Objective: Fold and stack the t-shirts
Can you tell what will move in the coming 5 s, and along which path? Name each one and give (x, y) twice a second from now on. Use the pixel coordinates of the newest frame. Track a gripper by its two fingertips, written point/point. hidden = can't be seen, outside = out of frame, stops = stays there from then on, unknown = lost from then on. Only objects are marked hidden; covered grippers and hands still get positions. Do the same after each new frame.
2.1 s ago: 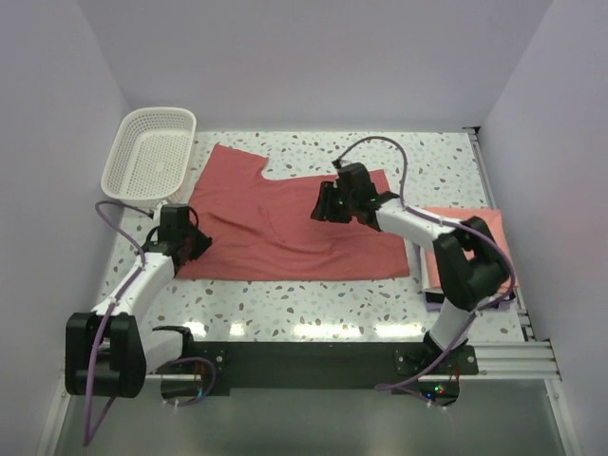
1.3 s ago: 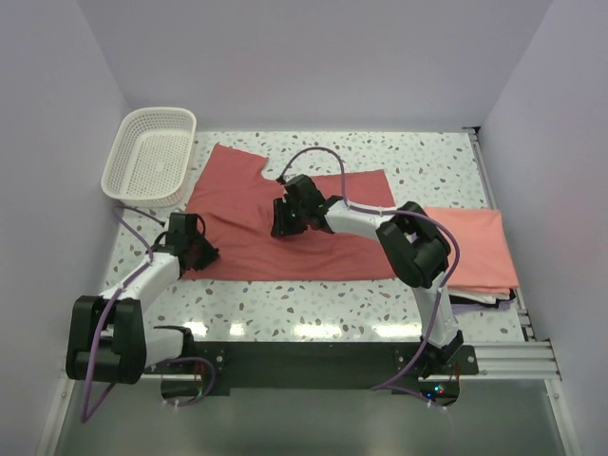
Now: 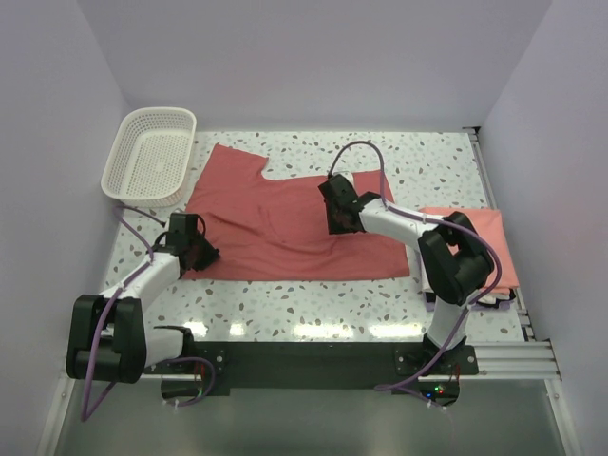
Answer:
red t-shirt: (285, 223) (285, 223) (285, 223) (285, 223) (285, 223) (285, 223) (285, 223) (285, 223) (285, 224) (283, 232) (282, 241)
robot's left gripper: (216, 258)/(219, 256) (216, 259)/(219, 257) (216, 260)/(219, 258) (217, 259)/(219, 257) (217, 259)/(220, 256) (217, 259)/(219, 257) (217, 259)/(219, 257) (219, 244)/(224, 240) (234, 238)/(237, 234) (224, 258)/(227, 255) (218, 245)/(222, 241)
robot's right gripper: (334, 228)/(342, 228) (333, 233)/(341, 232) (331, 235)/(339, 234) (332, 238)/(340, 237) (335, 238)/(336, 238) (338, 236)/(338, 236) (340, 234)/(341, 233) (343, 228)/(354, 228) (353, 247)/(369, 251) (354, 258)/(368, 265) (342, 249)/(357, 253)

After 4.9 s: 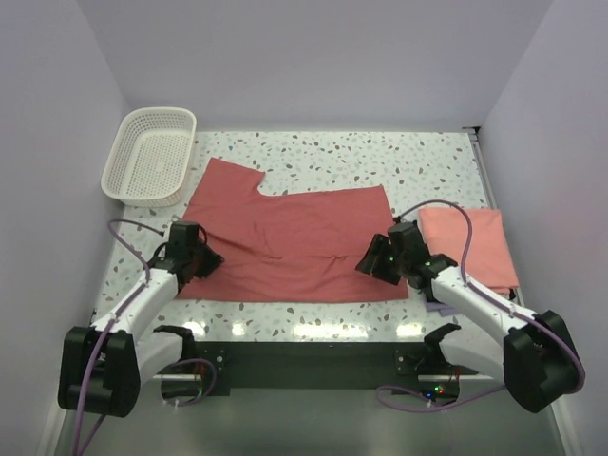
robot's left gripper: (219, 263)/(222, 259) (208, 209)/(219, 202) (193, 217)/(209, 210) stops
robot's right gripper: (356, 267)/(371, 273) (281, 221)/(291, 221) (258, 231)/(266, 230) (257, 228)/(264, 228) (260, 228)/(260, 228) (267, 224)/(267, 224) (263, 217)/(265, 217) (263, 223)/(267, 223) (258, 226)/(263, 225) stops

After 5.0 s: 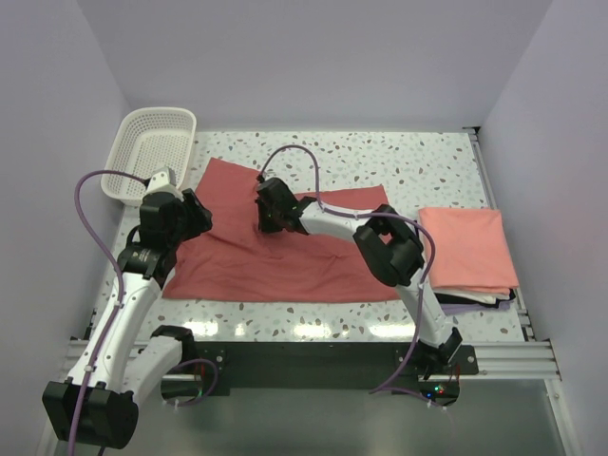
robot's left gripper: (193, 219)/(209, 212) (193, 220)/(210, 212) (202, 224)/(220, 216) (209, 210)/(225, 201) (205, 162)/(219, 155) (208, 162)/(220, 157) (215, 161)/(218, 159) (220, 159)/(220, 159) (221, 144)/(221, 144) (222, 149)/(222, 149) (223, 149)/(223, 149)
robot's right gripper: (260, 226)/(260, 226) (269, 218)/(269, 218) (280, 229)/(281, 229) (277, 224)/(285, 223) (322, 210)/(331, 211) (341, 209)/(349, 210) (344, 211)/(353, 212) (380, 191)/(388, 195) (387, 185)/(394, 189) (384, 182)/(391, 186) (385, 183)/(389, 185)

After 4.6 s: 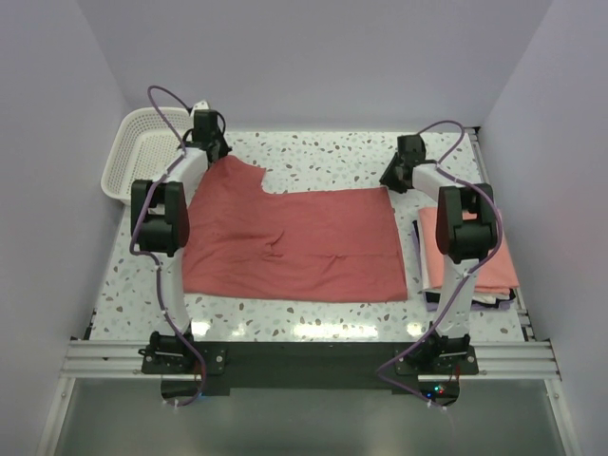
red t-shirt: (283, 238) (283, 238) (283, 238) (283, 238) (284, 239) (286, 245) (287, 252) (288, 256) stops
robot's left gripper: (222, 149)/(222, 149) (223, 149)/(223, 149) (223, 149)/(223, 149) (220, 139)/(220, 139) (211, 144)/(211, 144) (202, 176)/(202, 176) (187, 191)/(187, 191) (187, 215)/(187, 215) (182, 222)/(182, 222) (181, 229)/(181, 229) (182, 234)/(182, 234)
robot's right gripper: (384, 182)/(390, 186) (385, 183)/(388, 186) (386, 185)/(386, 185) (389, 186)/(389, 186) (395, 188)/(395, 188) (399, 208)/(399, 208) (401, 221)/(401, 221) (402, 231)/(402, 231) (402, 238)/(402, 238) (401, 245)/(401, 245) (402, 245)/(402, 245)

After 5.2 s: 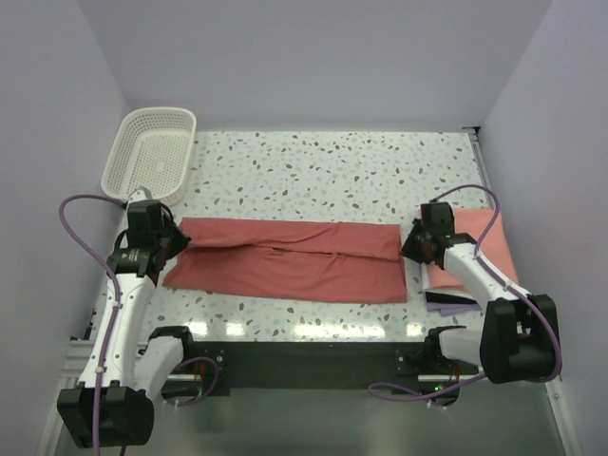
red t-shirt: (288, 259) (288, 259) (288, 259) (288, 259) (289, 259) (291, 259) (300, 255) (303, 247) (303, 241) stops
robot's left gripper: (186, 238)/(186, 238) (198, 247)/(198, 247) (204, 274)/(209, 269) (194, 261)/(205, 246) (220, 248)/(223, 244) (235, 250)/(236, 248) (268, 201)/(270, 200) (300, 182)/(304, 179) (288, 169)/(298, 162) (278, 214)/(282, 211) (266, 271)/(267, 271)
robot's right gripper: (402, 251)/(403, 252) (391, 242)/(401, 247) (367, 242)/(377, 245) (356, 244)/(366, 247) (344, 244)/(354, 246) (347, 253)/(356, 254) (323, 295)/(332, 297) (286, 295)/(295, 296) (317, 244)/(328, 246) (331, 224)/(342, 226) (329, 282)/(339, 283)

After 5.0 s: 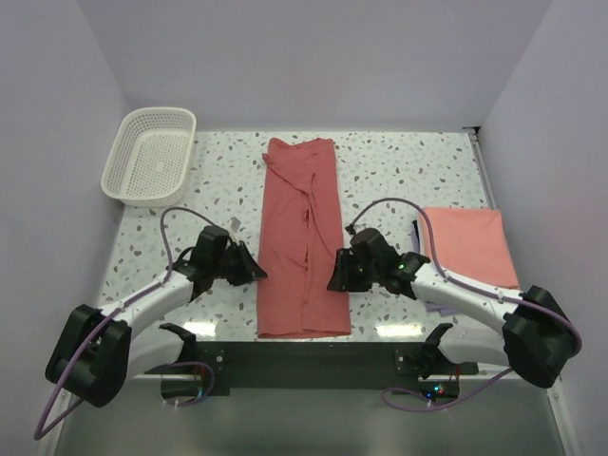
red t-shirt: (303, 241) (303, 241) (303, 241) (303, 241) (303, 241) (303, 241) (304, 243) (305, 244) (307, 227) (307, 213) (307, 206)
robot's left gripper: (266, 275)/(267, 274) (258, 301)/(266, 298) (254, 318)/(265, 314) (255, 328)/(264, 326) (255, 332)/(258, 332) (257, 331)/(258, 331) (255, 332)/(255, 332) (256, 332)/(256, 332) (280, 275)/(280, 275) (279, 218)/(279, 218) (273, 206)/(273, 206)
robot's right gripper: (329, 286)/(339, 287) (345, 314)/(355, 315) (347, 322)/(357, 323) (346, 327)/(355, 328) (343, 328)/(352, 330) (342, 330)/(348, 332) (350, 335)/(350, 335) (357, 338)/(357, 338) (342, 283)/(342, 283) (337, 227)/(337, 227) (347, 209)/(347, 209)

